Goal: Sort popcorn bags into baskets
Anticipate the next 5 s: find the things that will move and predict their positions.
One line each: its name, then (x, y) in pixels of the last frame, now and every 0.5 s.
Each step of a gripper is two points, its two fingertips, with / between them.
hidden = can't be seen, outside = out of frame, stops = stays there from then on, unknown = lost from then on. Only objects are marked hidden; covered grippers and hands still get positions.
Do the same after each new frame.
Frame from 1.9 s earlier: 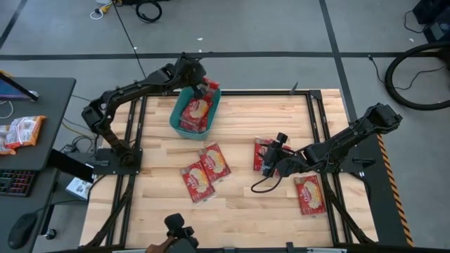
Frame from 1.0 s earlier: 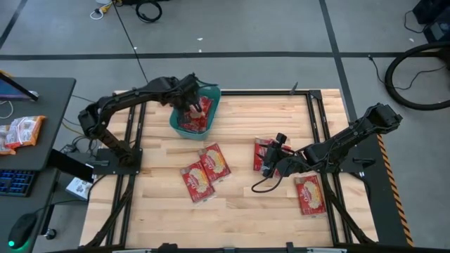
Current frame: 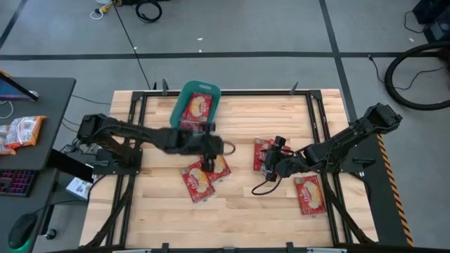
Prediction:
red popcorn bag: (276, 157) (276, 157) (276, 157) (275, 156) (273, 156) (265, 156) (257, 155) (253, 154) stops
red popcorn bag: (264, 155) (264, 155) (264, 155) (264, 155) (263, 154) (257, 154) (250, 153) (247, 150) stops
robot's left gripper: (223, 144)/(223, 149) (223, 155)/(222, 160) (217, 150)/(218, 154) (218, 150)/(218, 155) (218, 150)/(218, 154) (218, 150)/(218, 155) (218, 150)/(218, 155) (218, 150)/(218, 154) (218, 150)/(218, 154) (221, 157)/(221, 163) (231, 159)/(231, 167)
robot's right gripper: (258, 159)/(260, 151) (269, 166)/(269, 158) (285, 166)/(282, 157) (281, 166)/(276, 159) (290, 159)/(286, 152) (274, 161)/(270, 153) (258, 158)/(255, 149) (259, 165)/(256, 158) (257, 162)/(257, 162) (252, 161)/(252, 161) (258, 160)/(257, 157)

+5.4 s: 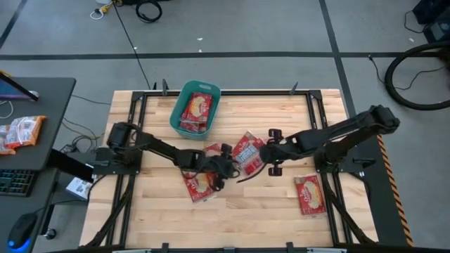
red popcorn bag: (252, 155) (253, 156) (253, 156) (254, 156) (256, 155) (252, 154) (250, 153) (248, 153) (246, 153) (243, 154) (233, 147)
robot's left gripper: (239, 162)/(237, 169) (246, 164)/(242, 172) (245, 163)/(241, 170) (244, 165)/(243, 168) (246, 160)/(246, 160) (247, 156)/(247, 156) (247, 155)/(247, 155) (245, 157)/(245, 161) (245, 155)/(244, 166) (245, 159)/(244, 162) (234, 151)/(234, 152)
robot's right gripper: (262, 156)/(262, 152) (266, 158)/(266, 155) (263, 163)/(264, 159) (261, 165)/(262, 161) (261, 170)/(261, 166) (259, 168)/(259, 158) (253, 161)/(255, 153) (254, 160)/(254, 158) (252, 162)/(252, 161) (250, 164)/(250, 162) (254, 156)/(254, 151)

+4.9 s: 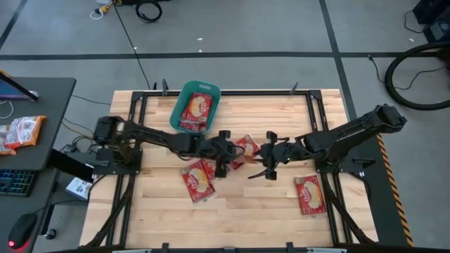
red popcorn bag: (237, 150) (219, 133) (201, 116) (191, 107) (193, 110) (195, 112) stops
robot's left gripper: (238, 155)/(238, 156) (219, 127)/(219, 129) (197, 112)/(197, 113) (192, 114)/(192, 115) (194, 104)/(193, 106) (197, 89)/(197, 97) (206, 97)/(206, 106) (222, 131)/(221, 140) (221, 156)/(219, 165) (210, 160)/(206, 168) (209, 159)/(203, 167)
robot's right gripper: (253, 160)/(253, 155) (254, 151)/(255, 145) (252, 154)/(253, 148) (250, 157)/(251, 151) (249, 159)/(250, 153) stops

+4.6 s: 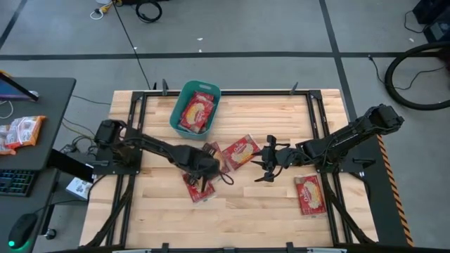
red popcorn bag: (214, 161) (214, 160) (214, 160) (215, 160) (218, 148) (210, 116) (203, 105) (202, 110) (202, 114) stops
robot's left gripper: (210, 161)/(204, 169) (210, 159)/(204, 167) (209, 162)/(206, 167) (210, 165)/(210, 165) (216, 155)/(216, 156) (215, 119)/(216, 120) (199, 107)/(200, 108) (196, 106)/(200, 108) (212, 115)/(216, 120) (224, 138)/(225, 145) (228, 152)/(226, 160)

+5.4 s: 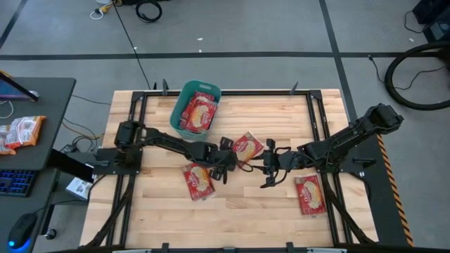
red popcorn bag: (243, 150) (243, 150) (242, 150) (230, 133) (218, 116) (207, 102) (203, 108) stops
robot's left gripper: (231, 153)/(227, 164) (231, 156)/(228, 162) (228, 157)/(228, 157) (227, 136)/(227, 136) (217, 108)/(217, 108) (207, 86)/(207, 86) (200, 96)/(200, 96) (192, 121)/(192, 121) (191, 118)/(191, 125) (199, 125)/(200, 131) (194, 128)/(195, 134)
robot's right gripper: (251, 166)/(251, 159) (251, 166)/(251, 160) (251, 166)/(251, 160) (251, 166)/(251, 160) (251, 166)/(251, 160) (251, 166)/(251, 160) (251, 166)/(251, 160) (251, 166)/(251, 160) (250, 161)/(250, 155) (235, 150)/(236, 145) (223, 138)/(224, 133)

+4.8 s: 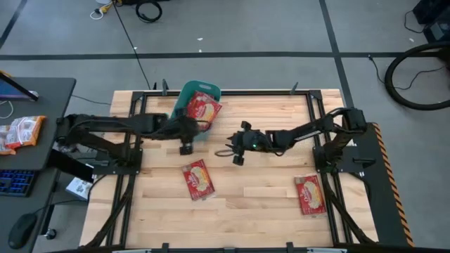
red popcorn bag: (204, 110) (204, 112) (202, 114) (196, 115) (190, 115) stops
red popcorn bag: (198, 180) (198, 180) (198, 180) (198, 180) (198, 180) (198, 180) (199, 180) (200, 181) (202, 174) (211, 140) (200, 105)
robot's left gripper: (197, 127)/(198, 133) (189, 129)/(190, 135) (185, 132)/(187, 138) (186, 133)/(188, 138) (193, 154)/(192, 160) (192, 170)/(191, 176) (190, 176)/(186, 185) (191, 178)/(189, 182) (193, 180)/(193, 181) (209, 149)/(209, 149) (196, 119)/(197, 119)
robot's right gripper: (227, 145)/(229, 139) (219, 127)/(221, 122) (222, 114)/(225, 110) (209, 108)/(211, 104) (222, 123)/(223, 118) (227, 128)/(228, 122) (234, 134)/(235, 128) (235, 142)/(235, 137) (242, 142)/(243, 136) (252, 132)/(254, 126) (253, 141)/(254, 136)

